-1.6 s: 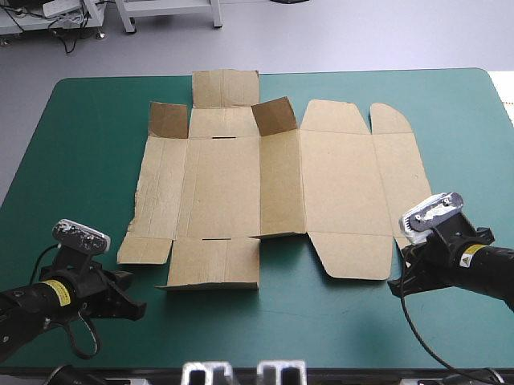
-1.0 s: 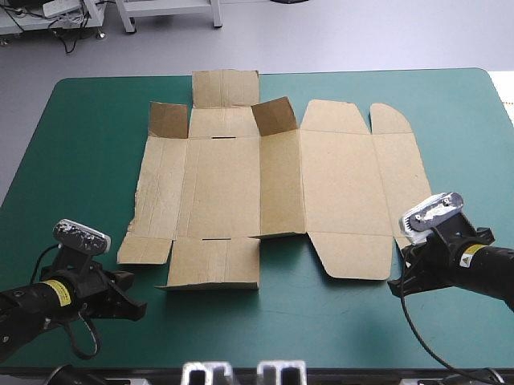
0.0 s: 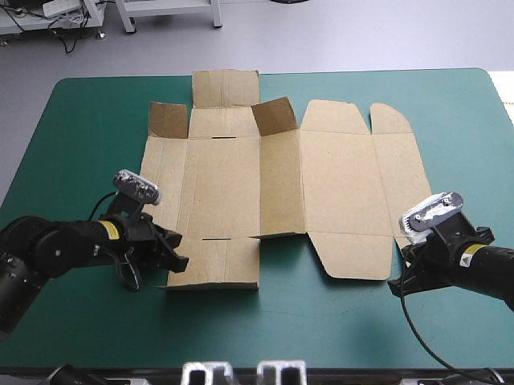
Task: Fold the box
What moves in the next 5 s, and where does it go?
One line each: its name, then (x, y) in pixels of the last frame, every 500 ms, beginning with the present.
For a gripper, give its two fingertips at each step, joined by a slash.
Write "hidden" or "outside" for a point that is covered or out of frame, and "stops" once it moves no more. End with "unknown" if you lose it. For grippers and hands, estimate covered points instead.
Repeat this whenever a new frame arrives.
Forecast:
brown cardboard box: (275, 182) (275, 182) (275, 182) (275, 182) (275, 182) (276, 181) (279, 185) (279, 190) (265, 197) (251, 205) (245, 226)
left gripper: (178, 234)/(181, 238) (155, 222)/(156, 227) (131, 211)/(131, 216) (134, 209)/(130, 216) (151, 209)/(145, 216) (165, 206)/(160, 211) (172, 197)/(168, 202) (179, 178)/(176, 183) (193, 139)/(191, 145) (206, 100)/(206, 106) (205, 134)/(204, 139)
right gripper: (402, 253)/(406, 249) (401, 251)/(405, 246) (399, 248)/(403, 243) (398, 247)/(402, 242) (398, 247)/(402, 242) (398, 247)/(402, 242) (396, 247)/(400, 242) (397, 237)/(401, 232) (402, 198)/(406, 193) (407, 160)/(411, 154) (387, 116)/(391, 111)

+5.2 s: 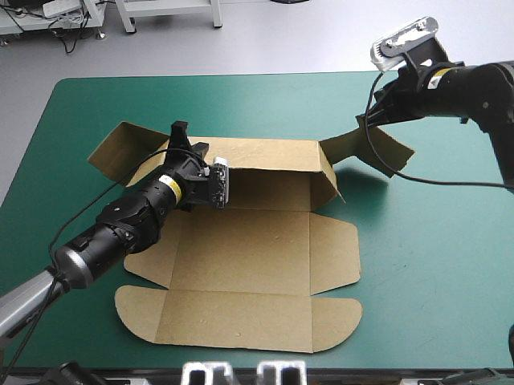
brown cardboard box: (243, 233) (243, 231) (243, 231) (244, 230) (242, 231) (238, 233) (237, 234) (238, 238) (239, 242) stops
left gripper: (206, 144)/(206, 150) (206, 137)/(206, 142) (205, 134)/(205, 139) (203, 130)/(202, 135) (204, 126)/(203, 132) (206, 129)/(205, 135) (206, 133)/(205, 139) (209, 139)/(208, 145) (210, 145)/(209, 150) (208, 147)/(208, 152) (209, 149)/(208, 155)
right gripper: (374, 97)/(378, 92) (349, 91)/(353, 86) (348, 101)/(351, 98) (341, 110)/(344, 107) (336, 126)/(339, 122) (332, 156)/(333, 152) (326, 175)/(327, 170) (324, 188)/(324, 183) (306, 199)/(312, 193) (296, 192)/(308, 185) (305, 185)/(312, 178)

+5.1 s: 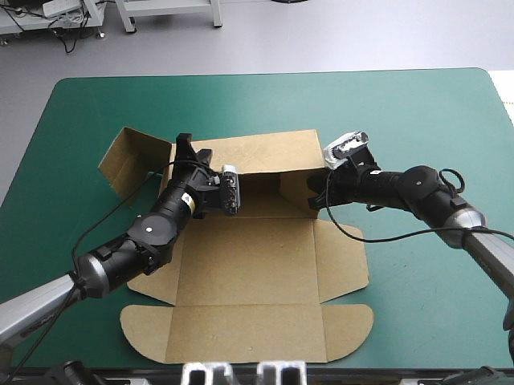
brown cardboard box: (239, 245) (240, 252) (232, 262) (241, 264) (256, 263) (260, 262) (284, 264) (304, 253) (303, 241) (300, 239) (304, 231)
left gripper: (210, 150)/(209, 156) (209, 153)/(209, 160) (203, 144)/(207, 184) (208, 167)/(220, 195) (215, 200)/(237, 201) (161, 144)/(170, 150) (76, 133)/(81, 138) (69, 132)/(74, 137) (71, 132)/(76, 136) (73, 131)/(77, 136) (79, 134)/(83, 138)
right gripper: (308, 184)/(313, 178) (309, 182)/(313, 178) (299, 187)/(303, 183) (302, 186)/(306, 181) (309, 182)/(313, 177) (314, 183)/(318, 178) (335, 183)/(339, 179) (336, 159)/(341, 156) (333, 146)/(345, 144) (329, 154)/(349, 149) (335, 164)/(356, 158)

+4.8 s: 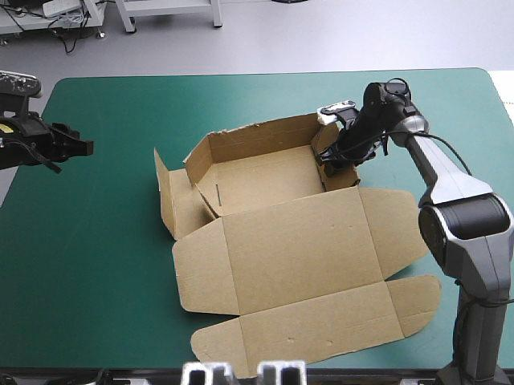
brown cardboard box: (300, 239) (311, 214) (321, 189) (308, 167) (306, 169) (327, 181) (312, 185) (305, 190) (279, 193) (254, 211) (256, 220)
left gripper: (75, 131)/(79, 136) (88, 140)/(92, 145) (101, 150)/(105, 155) (136, 154)/(136, 159) (165, 147)/(165, 151) (210, 136)/(210, 141) (211, 133)/(211, 140) (210, 132)/(210, 139) (196, 133)/(196, 139) (184, 157)/(176, 160) (189, 164)/(181, 165)
right gripper: (328, 173)/(350, 167) (352, 142)/(368, 137) (376, 110)/(387, 106) (382, 87)/(389, 84) (378, 88)/(385, 85) (372, 103)/(380, 100) (349, 105)/(356, 103) (340, 107)/(347, 104) (318, 111)/(324, 108) (299, 132)/(305, 130) (305, 146)/(312, 145)

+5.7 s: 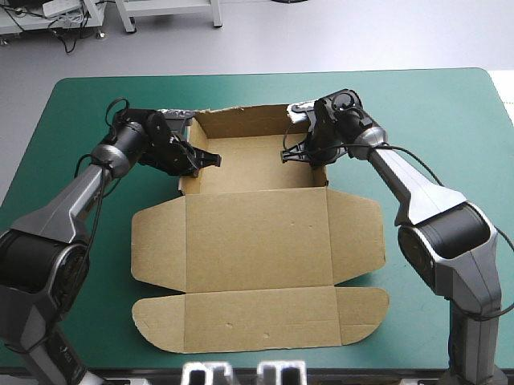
brown cardboard box: (258, 232) (265, 242) (263, 243) (260, 241) (260, 241) (260, 241) (260, 241) (260, 241) (317, 223) (378, 203) (440, 183)
left gripper: (196, 172)/(187, 172) (205, 184)/(195, 184) (206, 180)/(189, 178) (208, 160)/(186, 157) (173, 156)/(163, 154) (109, 180)/(104, 177) (95, 222)/(90, 219) (81, 265)/(77, 262) (82, 269)/(77, 266) stops
right gripper: (314, 165)/(320, 164) (320, 177)/(327, 176) (314, 178)/(331, 175) (301, 168)/(335, 160) (309, 133)/(328, 127) (316, 132)/(329, 130) (314, 147)/(328, 144) (313, 162)/(327, 159) (373, 148)/(384, 146) (439, 131)/(448, 130) (505, 114)/(511, 114)

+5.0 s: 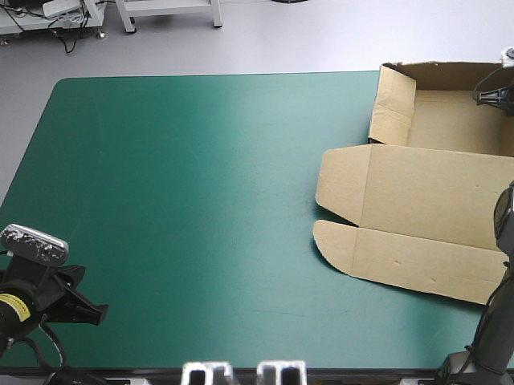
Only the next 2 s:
right gripper: (508, 113)/(512, 113) outside outside (415, 18)/(422, 14) (359, 55)/(365, 48)

